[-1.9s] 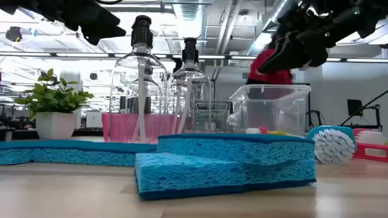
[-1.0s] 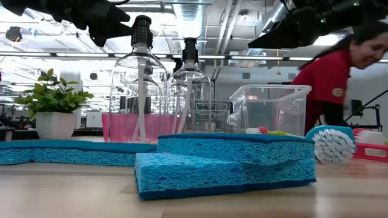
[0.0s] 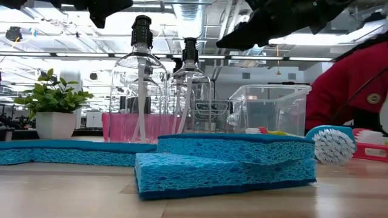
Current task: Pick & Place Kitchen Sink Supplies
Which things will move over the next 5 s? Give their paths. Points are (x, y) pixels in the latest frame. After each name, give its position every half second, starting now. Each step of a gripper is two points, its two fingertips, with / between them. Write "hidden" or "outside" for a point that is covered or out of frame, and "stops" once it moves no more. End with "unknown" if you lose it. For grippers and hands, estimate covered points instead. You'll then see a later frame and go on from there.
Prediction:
clear pump bottle: (190, 94) (190, 94) (190, 94) (190, 94) (190, 94) (190, 94) (190, 94) (190, 94) (191, 94) (192, 94) (195, 89)
robot's left gripper: (132, 3)/outside (128, 0)/outside (121, 18)/(117, 9) (120, 19)/(116, 7) (122, 24)/(117, 13) stops
robot's right gripper: (221, 41)/(216, 45) (218, 42)/(215, 47) (216, 50)/(214, 56) (208, 65)/(207, 72) (200, 58)/(200, 67) (186, 64)/(189, 72) (182, 54)/(185, 63) (180, 47)/(183, 57) stops

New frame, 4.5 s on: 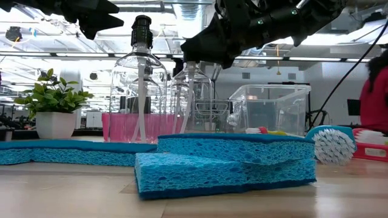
clear pump bottle: (192, 94) (195, 89) (199, 84) (209, 71) (222, 46) (219, 34) (209, 53) (198, 86) (199, 99) (201, 103) (201, 105)
robot's right gripper: (180, 50)/(182, 56) (180, 50)/(183, 56) (183, 47)/(184, 54) (198, 19)/(199, 27) outside outside (195, 27)/(198, 31) (188, 58)/(190, 61) (190, 68)/(193, 70) (191, 70)/(195, 73) (192, 73)/(196, 76)

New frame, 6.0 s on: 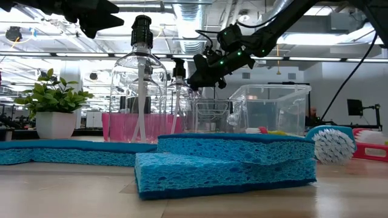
robot's right gripper: (189, 83)/(194, 86) (191, 86)/(197, 90) (196, 89)/(202, 92) (204, 90)/(209, 92) (206, 59)/(209, 64) (218, 27)/(217, 38) (223, 29)/(222, 38) (195, 53)/(198, 59) (188, 62)/(192, 68) (188, 66)/(192, 71) (186, 67)/(190, 72)

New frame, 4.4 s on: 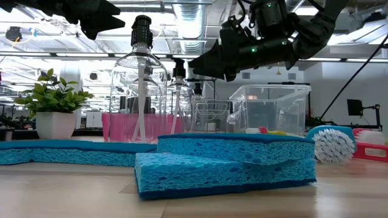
robot's right gripper: (188, 66)/(192, 71) (187, 67)/(192, 72) (183, 67)/(188, 72) (183, 67)/(187, 71) (184, 67)/(188, 72) (186, 69)/(189, 73) (186, 66)/(187, 71) (183, 63)/(184, 67) (174, 71)/(176, 75) (170, 70)/(172, 74) (170, 69)/(172, 73)

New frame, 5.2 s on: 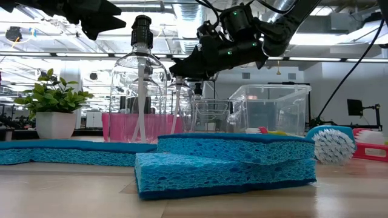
robot's right gripper: (170, 70)/(172, 73) (168, 69)/(170, 72) (172, 67)/(173, 71) (187, 41)/(187, 45) (190, 53)/(190, 57) (189, 59)/(191, 65) (178, 70)/(183, 76) (174, 59)/(179, 67) (173, 57)/(178, 65) (172, 63)/(177, 71) (166, 78)/(172, 83)

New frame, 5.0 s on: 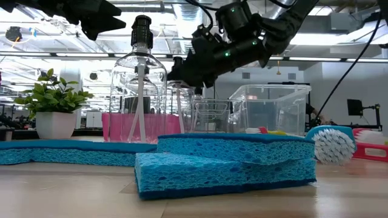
clear pump bottle: (178, 101) (178, 101) (178, 101) (180, 94) (186, 78) (193, 62) (205, 58) (213, 71) (213, 96) (216, 106) (220, 110)
robot's right gripper: (166, 78)/(172, 83) (168, 67)/(173, 73) (169, 68)/(171, 71) (169, 68)/(172, 72) (171, 68)/(175, 72) (185, 30)/(187, 36) (205, 6)/(208, 12) (210, 44)/(214, 47) (206, 72)/(210, 73) (205, 78)/(210, 80) (206, 80)/(210, 81)

